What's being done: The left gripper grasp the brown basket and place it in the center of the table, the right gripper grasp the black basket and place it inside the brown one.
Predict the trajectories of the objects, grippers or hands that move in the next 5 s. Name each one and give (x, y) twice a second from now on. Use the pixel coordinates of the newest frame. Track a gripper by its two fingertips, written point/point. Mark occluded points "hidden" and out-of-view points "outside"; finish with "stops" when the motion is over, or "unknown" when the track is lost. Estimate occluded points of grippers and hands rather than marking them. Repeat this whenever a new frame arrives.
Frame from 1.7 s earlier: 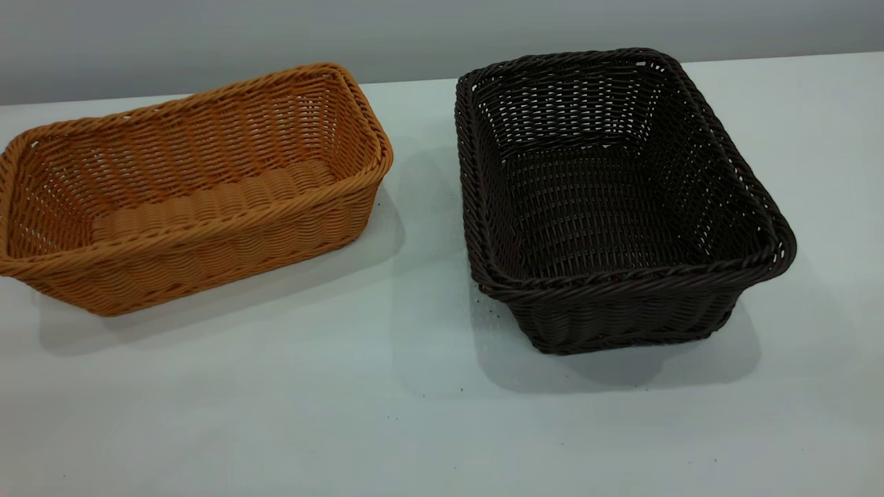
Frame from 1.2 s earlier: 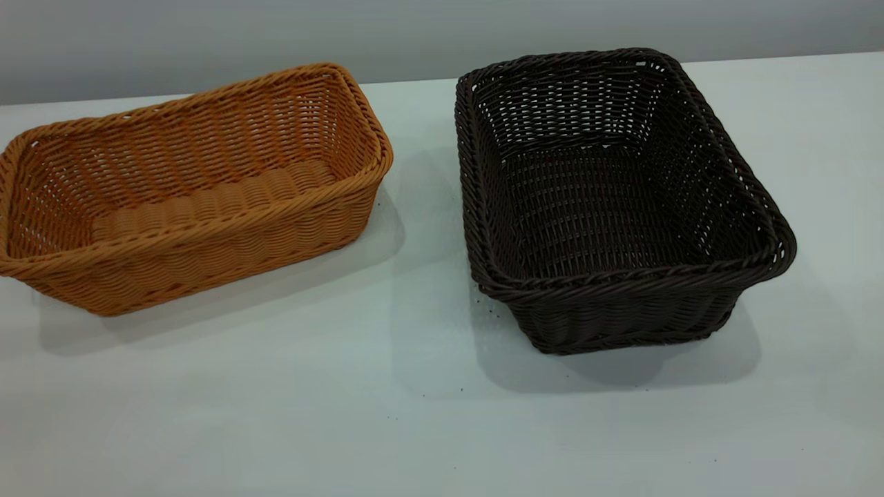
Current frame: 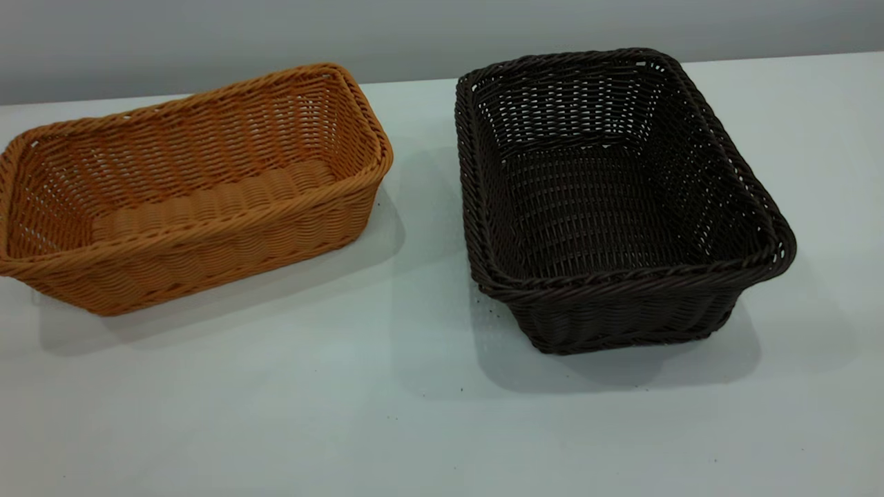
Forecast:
black wicker basket: (615, 200) (615, 200) (615, 200) (615, 200) (615, 200) (615, 200) (615, 200) (615, 200) (615, 200) (599, 191) (593, 184)
right gripper: outside outside outside outside outside (689, 3)/(727, 80) (637, 113)/(674, 183) (575, 241)/(610, 304) (575, 276)/(608, 337) (543, 270)/(572, 329) (517, 269)/(544, 327)

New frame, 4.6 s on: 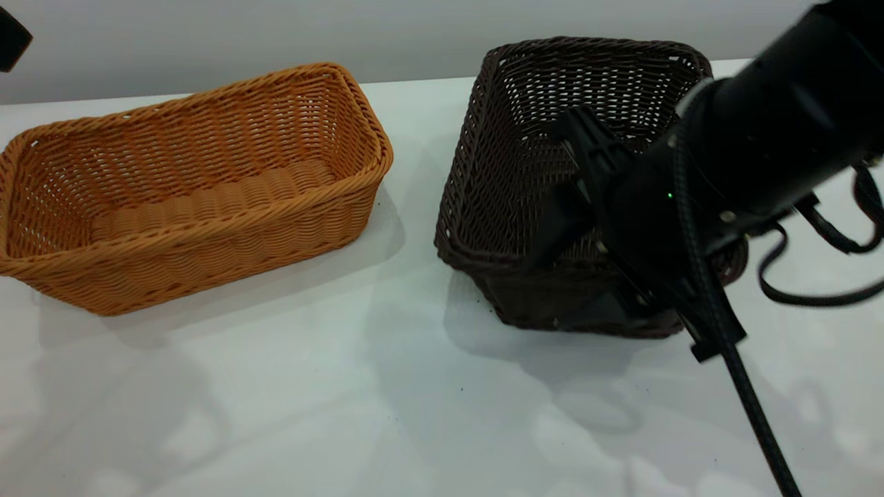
right gripper: (528, 265)/(555, 323) (513, 271)/(539, 329) (512, 235)/(536, 292) (503, 175)/(528, 231) (499, 209)/(517, 262) (495, 198)/(513, 251) (490, 179)/(508, 232) (479, 179)/(497, 233) (509, 196)/(522, 251) (540, 227)/(551, 281) (551, 231)/(562, 285)

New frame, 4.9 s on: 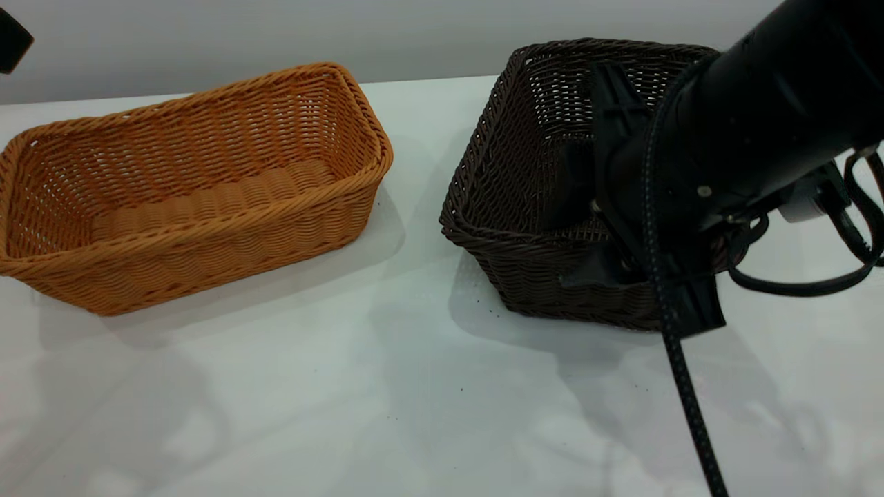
brown wicker basket: (196, 191) (196, 191) (196, 191) (193, 192) (192, 192) (192, 192) (192, 192) (192, 192) (195, 194) (231, 219) (375, 264)
black wicker basket: (601, 182) (596, 180) (580, 186) (547, 185) (580, 142) (617, 69) (604, 68) (586, 76) (576, 75) (582, 11) (612, 4)
left gripper: outside outside outside outside (25, 145)/(36, 124) (85, 220)/(99, 199) (137, 252)/(135, 213) (182, 273)/(164, 217) (194, 271)/(186, 233) (242, 312)/(235, 281) (352, 378)/(344, 344)
right gripper: (548, 228)/(559, 283) (567, 245)/(575, 296) (588, 257)/(597, 298) (606, 260)/(614, 295) (654, 207)/(663, 242) (721, 121)/(730, 153) (729, 113)/(742, 144) (729, 114)/(746, 145) (724, 105)/(742, 136) (699, 25)/(727, 44) outside

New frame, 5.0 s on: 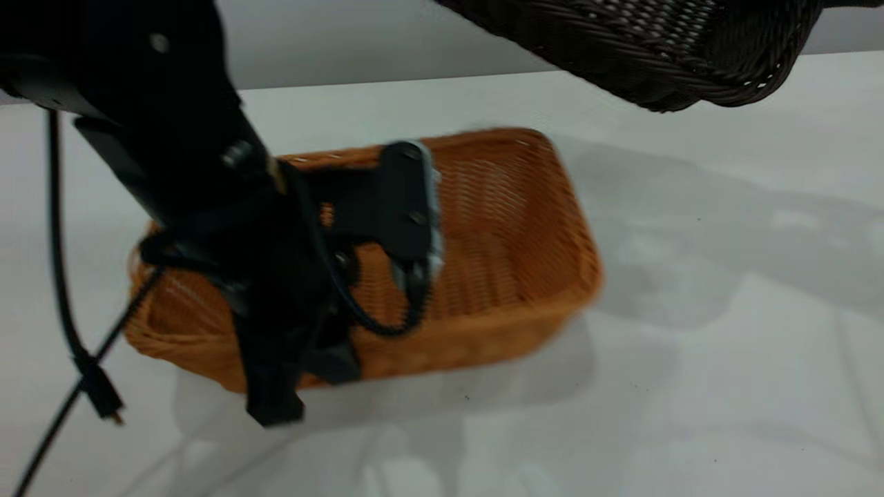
brown wicker basket: (370, 262) (401, 276) (398, 274) (395, 273) (395, 273) (395, 273) (405, 276) (428, 285) (436, 287) stops
black wicker basket: (615, 4) (594, 3) (594, 1) (566, 9) (427, 52) (389, 126) (402, 185) (427, 222) (436, 228) (440, 241) (441, 234)
left gripper: (348, 376)/(341, 341) (383, 381)/(374, 331) (407, 349)/(395, 261) (425, 323)/(412, 204) outside outside outside outside outside outside outside
right gripper: outside outside outside outside (597, 58)/(638, 58) (589, 131)/(631, 130) (594, 180)/(636, 176) (602, 200)/(644, 193) (603, 205)/(652, 198) (584, 207)/(676, 199) (584, 132)/(660, 145)

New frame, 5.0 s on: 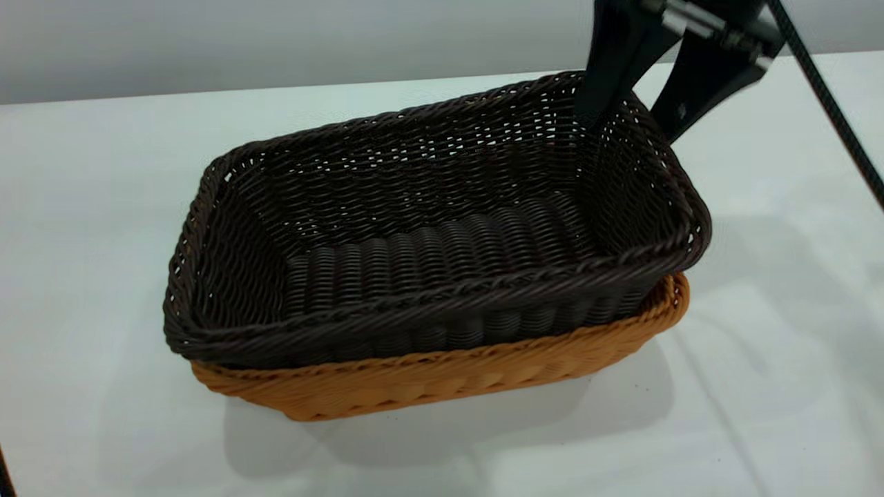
right gripper: (584, 126)/(659, 141) (628, 62)/(696, 69) (587, 0)/(646, 22) outside outside outside outside outside outside outside outside

